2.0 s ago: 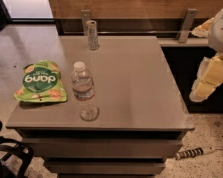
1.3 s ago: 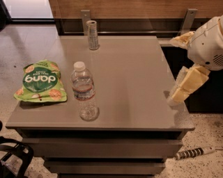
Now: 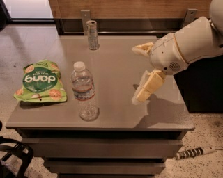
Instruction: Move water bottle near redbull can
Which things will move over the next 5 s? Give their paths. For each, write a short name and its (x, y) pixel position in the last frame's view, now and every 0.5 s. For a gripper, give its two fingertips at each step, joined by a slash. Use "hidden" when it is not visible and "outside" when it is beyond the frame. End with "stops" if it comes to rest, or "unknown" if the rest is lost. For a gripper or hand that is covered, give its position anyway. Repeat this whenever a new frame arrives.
clear plastic water bottle: (85, 92) (85, 92) (85, 92) (85, 92) (85, 92) (84, 92) (80, 95) (78, 96) (78, 97) (82, 93) (93, 71)
robot gripper: (133, 49)/(134, 102) (125, 51)/(129, 101) (113, 57)/(120, 107) (102, 64)/(110, 116) (92, 70)/(99, 118) (83, 77)/(88, 116) (77, 85)/(79, 113) (73, 90)/(73, 111) (73, 91)/(74, 112) (78, 87)/(78, 108) (89, 67)/(88, 87)

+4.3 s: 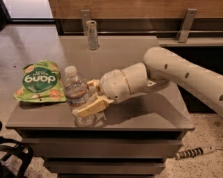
clear plastic water bottle: (79, 97) (89, 79) (100, 52) (109, 29) (116, 14) (120, 12) (121, 14) (122, 19) (123, 24) (121, 28) (119, 31)
robot gripper: (74, 91)/(74, 113) (85, 75)/(84, 95) (96, 51)/(94, 68) (106, 29)/(102, 43) (112, 12)/(108, 25) (116, 10)/(112, 23) (117, 12)/(113, 24) (119, 17)/(115, 28) (120, 22)/(116, 32) (118, 26)/(115, 35) (116, 29)/(113, 37)

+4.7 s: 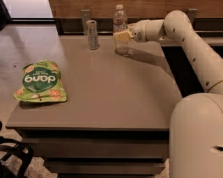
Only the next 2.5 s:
clear plastic water bottle: (121, 30) (119, 32) (118, 33) (117, 33) (116, 33) (115, 33)
robot gripper: (117, 27)/(114, 36) (116, 30)/(112, 38) (115, 31)/(111, 39) (114, 32)/(110, 40) (113, 32)/(109, 40) (110, 30)/(105, 44)

